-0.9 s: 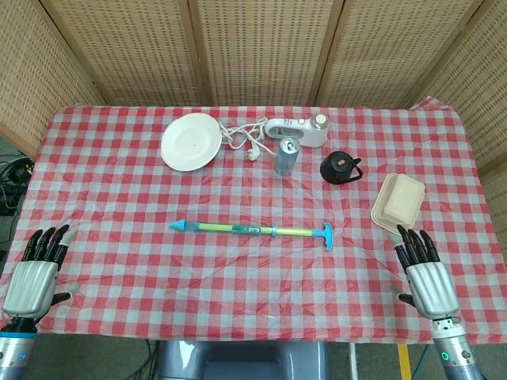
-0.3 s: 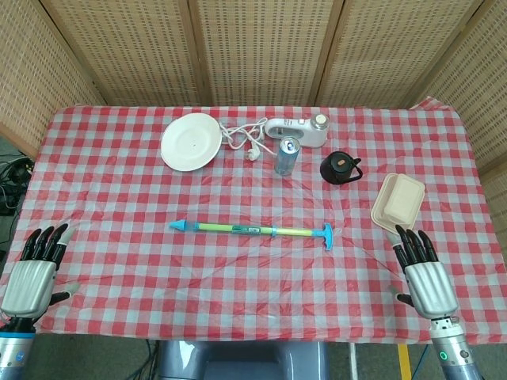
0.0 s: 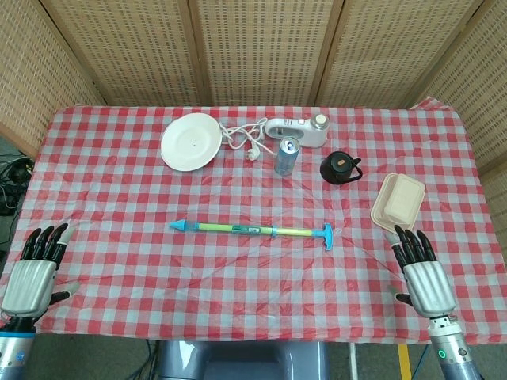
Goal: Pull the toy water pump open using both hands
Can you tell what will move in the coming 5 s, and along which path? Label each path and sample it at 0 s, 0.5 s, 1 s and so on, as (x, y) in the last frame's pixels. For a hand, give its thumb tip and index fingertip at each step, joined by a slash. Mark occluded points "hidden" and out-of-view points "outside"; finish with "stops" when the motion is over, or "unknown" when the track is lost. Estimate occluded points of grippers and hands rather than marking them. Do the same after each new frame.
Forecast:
blue and green toy water pump: (251, 230) (251, 230) (251, 230) (251, 230) (251, 230) (251, 230) (250, 230) (247, 227) (226, 221) (222, 213) (218, 212)
left robot hand: (78, 284)/(74, 226) (76, 283)/(71, 223) (72, 276)/(64, 219) (71, 273)/(61, 217) (72, 272)/(62, 216) (72, 271)/(62, 216) (72, 270)/(61, 214) (73, 268)/(63, 212) (83, 247)/(77, 189) (118, 224)/(121, 176) (144, 220)/(151, 185)
right robot hand: (388, 287)/(385, 234) (380, 282)/(375, 233) (348, 266)/(340, 231) (311, 252)/(306, 230) (308, 245)/(304, 225) (309, 240)/(306, 222) (313, 240)/(310, 224) (310, 240)/(307, 225) (299, 232)/(294, 216) (296, 225)/(291, 209) (293, 225)/(288, 209)

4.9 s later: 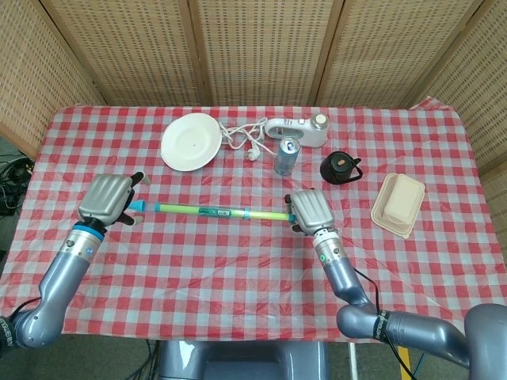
left robot hand: (142, 219)/(149, 183) (155, 222)/(161, 192) (160, 218)/(165, 198) (156, 218)/(160, 202) (141, 222)/(143, 206) (124, 226)/(126, 210) (118, 227)/(120, 211) (117, 232)/(122, 202) (115, 239)/(120, 187) (99, 255)/(97, 201) (84, 275)/(78, 223)
right robot hand: (293, 225)/(288, 209) (291, 224)/(287, 208) (291, 224)/(286, 208) (296, 222)/(292, 206) (306, 217)/(302, 201) (316, 213)/(312, 197) (322, 214)/(318, 198) (326, 220)/(322, 195) (330, 231)/(324, 191) (351, 247)/(349, 200) (377, 264)/(380, 211)

